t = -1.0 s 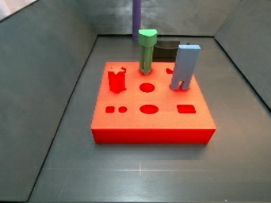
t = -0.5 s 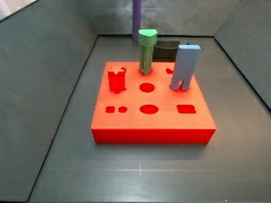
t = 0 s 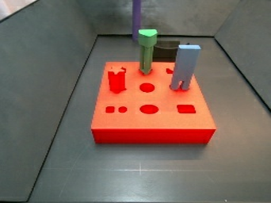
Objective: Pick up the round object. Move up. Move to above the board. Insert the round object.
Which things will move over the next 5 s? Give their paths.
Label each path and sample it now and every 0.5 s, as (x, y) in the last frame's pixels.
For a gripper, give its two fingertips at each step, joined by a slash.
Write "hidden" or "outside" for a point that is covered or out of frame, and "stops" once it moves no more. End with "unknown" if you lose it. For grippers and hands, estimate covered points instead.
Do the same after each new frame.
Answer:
purple cylinder: (136, 19) (136, 19) (136, 19) (136, 19) (137, 19) (138, 19) (137, 18) (139, 18) (141, 9) (146, 3) hidden
gripper: outside outside (153, 4)/(131, 4) (151, 9)/(129, 9) (150, 11)/(129, 10) (144, 10)/(134, 10) (144, 10)/(134, 10) (145, 10)/(136, 10) outside outside outside

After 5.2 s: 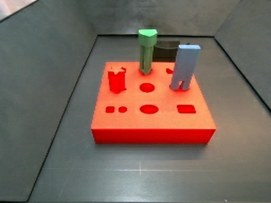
purple cylinder: hidden hidden hidden hidden (138, 4) (146, 9) (155, 13) (156, 25) (154, 39) (150, 52) (147, 58)
gripper: outside outside outside outside outside outside outside outside (167, 23)/(146, 22) (163, 41)/(143, 40) (158, 49)/(140, 48)

